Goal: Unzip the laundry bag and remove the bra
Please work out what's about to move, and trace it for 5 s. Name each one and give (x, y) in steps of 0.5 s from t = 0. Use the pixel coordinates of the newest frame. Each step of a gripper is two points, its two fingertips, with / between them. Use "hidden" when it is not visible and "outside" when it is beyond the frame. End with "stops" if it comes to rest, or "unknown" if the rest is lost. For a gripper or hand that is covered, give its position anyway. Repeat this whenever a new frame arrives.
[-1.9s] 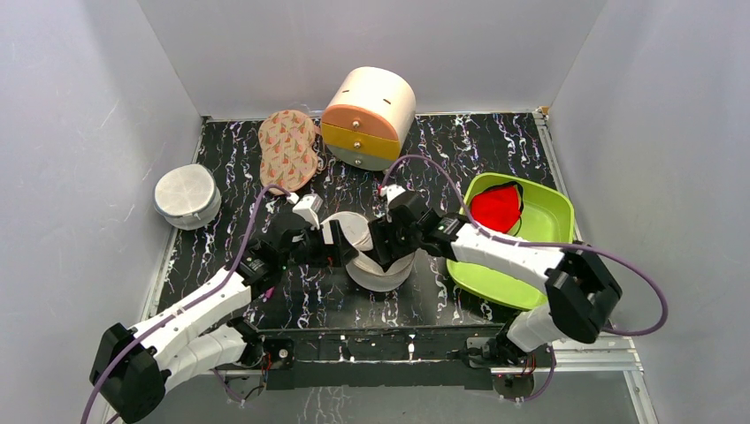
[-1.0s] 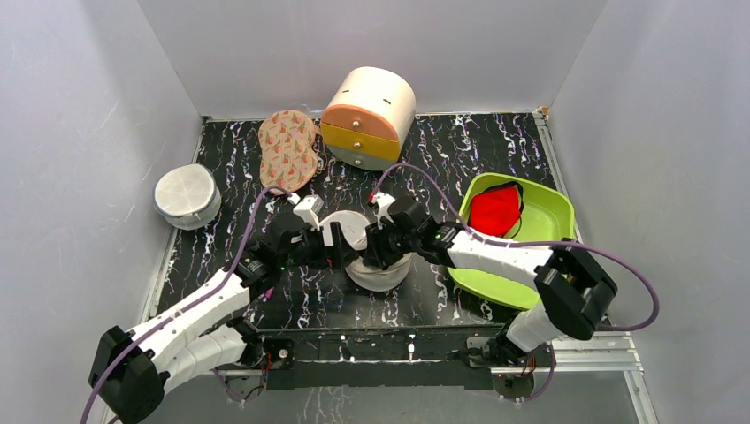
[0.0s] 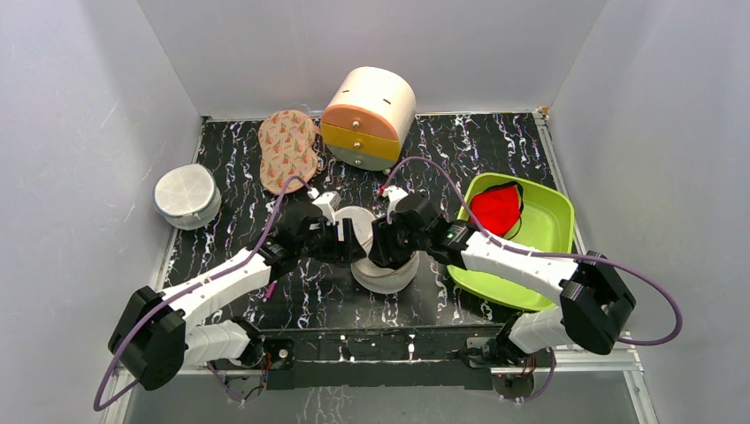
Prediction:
black bra: (386, 258) (386, 259) (385, 260) (384, 259) (380, 258) (378, 261) (377, 265) (373, 261) (366, 240) (359, 238) (351, 238)
robot's left gripper: (347, 252)/(365, 254) (355, 265)/(359, 265) (358, 264)/(359, 264) (360, 263)/(360, 263) (360, 264)/(360, 264) (357, 266)/(357, 266) (354, 263)/(354, 263) (355, 263)/(355, 263) (355, 260)/(355, 260) (355, 259)/(355, 259) (350, 255)/(350, 255)
robot's right gripper: (370, 257)/(380, 252) (371, 260)/(382, 255) (374, 256)/(379, 254) (365, 256)/(375, 251) (367, 257)/(371, 255) (369, 243)/(369, 243) (369, 256)/(369, 256) (349, 252)/(349, 252) (357, 216)/(357, 216) (347, 220)/(347, 220) (335, 240)/(335, 240)

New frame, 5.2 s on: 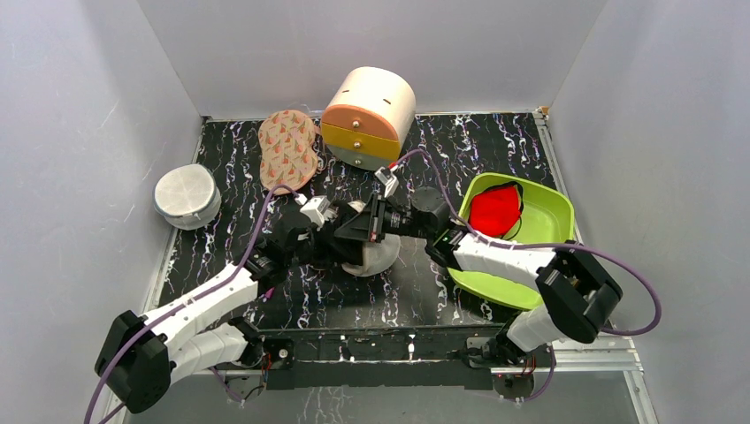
white mesh laundry bag: (369, 242) (367, 256) (367, 259) (364, 254) (361, 250) (363, 248) (362, 248) (355, 248) stops
black bra: (350, 240) (360, 246) (361, 244) (358, 233) (356, 221) (358, 226) (361, 239) (359, 245) stops
robot's left gripper: (351, 256)/(351, 256) (340, 255)/(348, 255) (327, 248)/(345, 250) (316, 239)/(339, 242) (350, 239)/(364, 248) (354, 268)/(368, 276) (325, 229)/(351, 238) (285, 230)/(317, 230) (265, 228)/(298, 225) stops
robot's right gripper: (335, 236)/(335, 236) (339, 237)/(339, 237) (338, 218)/(338, 218) (349, 192)/(349, 192) (349, 178)/(349, 178) (347, 153)/(347, 153) (356, 195)/(364, 193) (335, 247)/(356, 235) (326, 262)/(345, 241) (334, 253)/(347, 240) (338, 243)/(338, 243)

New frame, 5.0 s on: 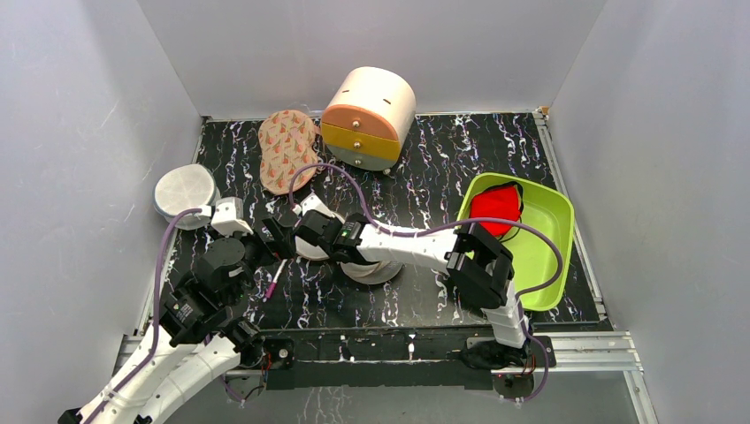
white mesh laundry bag: (353, 248) (352, 249) (354, 254) (367, 249) (370, 247) (374, 253) stops
black bra: (357, 246) (361, 242) (353, 223) (358, 224) (361, 210) (368, 213) (410, 209) (477, 199) (525, 213) (498, 249) (495, 252)
robot's left gripper: (261, 232)/(295, 227) (273, 230)/(305, 226) (327, 247)/(348, 247) (340, 269)/(361, 268) (339, 271)/(360, 270) (332, 256)/(355, 261) (316, 251)/(343, 254) stops
robot's right gripper: (339, 246)/(341, 244) (341, 217)/(341, 217) (345, 192)/(345, 192) (346, 190)/(346, 190) (362, 169)/(362, 169) (361, 171)/(361, 171) (396, 146)/(396, 146) (457, 135)/(457, 135) (545, 152)/(545, 152) (517, 188)/(517, 188) (502, 217)/(504, 218)

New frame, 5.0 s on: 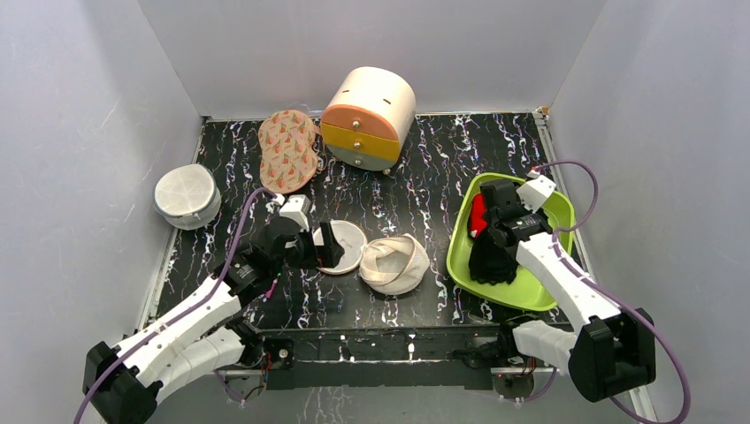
white mesh laundry bag: (374, 258) (374, 258) (374, 258) (374, 258) (373, 258) (366, 254) (347, 234) (341, 223) (327, 213) (335, 205) (344, 227)
robot's left gripper: (312, 248)/(342, 249) (301, 241)/(329, 241) (307, 242)/(322, 245) (309, 239)/(324, 243) (316, 240)/(316, 240) (307, 217)/(307, 217) (312, 185)/(312, 185) (308, 174)/(308, 174) (308, 162)/(308, 162) (300, 158)/(300, 158) (308, 184)/(308, 184)
robot's right gripper: (498, 215)/(510, 224) (481, 175)/(510, 189) (452, 183)/(479, 190) (449, 185)/(476, 192) (448, 185)/(475, 193) (414, 211)/(439, 212) (374, 249)/(398, 241) (370, 245)/(395, 238) (361, 248)/(383, 241) (368, 229)/(372, 228) (373, 227)/(378, 226)

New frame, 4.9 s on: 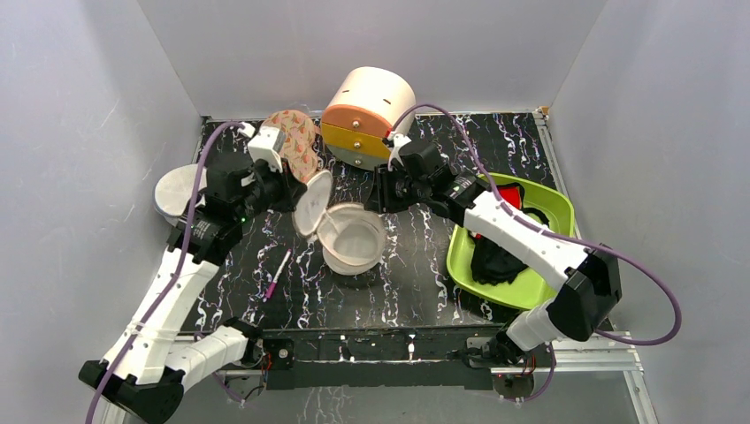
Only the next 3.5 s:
white mesh laundry bag: (343, 227) (346, 226) (355, 239) (361, 246) stops
robot's left gripper: (306, 185)/(306, 185) (308, 186)/(308, 186) (344, 215)/(344, 215) (375, 244)/(375, 244) (379, 265)/(379, 265) (373, 256)/(393, 280) (339, 204)/(366, 216) (256, 147)/(296, 150)
robot's right gripper: (366, 207)/(370, 206) (374, 219)/(383, 218) (412, 170)/(432, 169) (416, 168)/(437, 167) (418, 169)/(439, 168) (418, 172)/(439, 171) (416, 172)/(442, 170) (411, 173)/(447, 167)

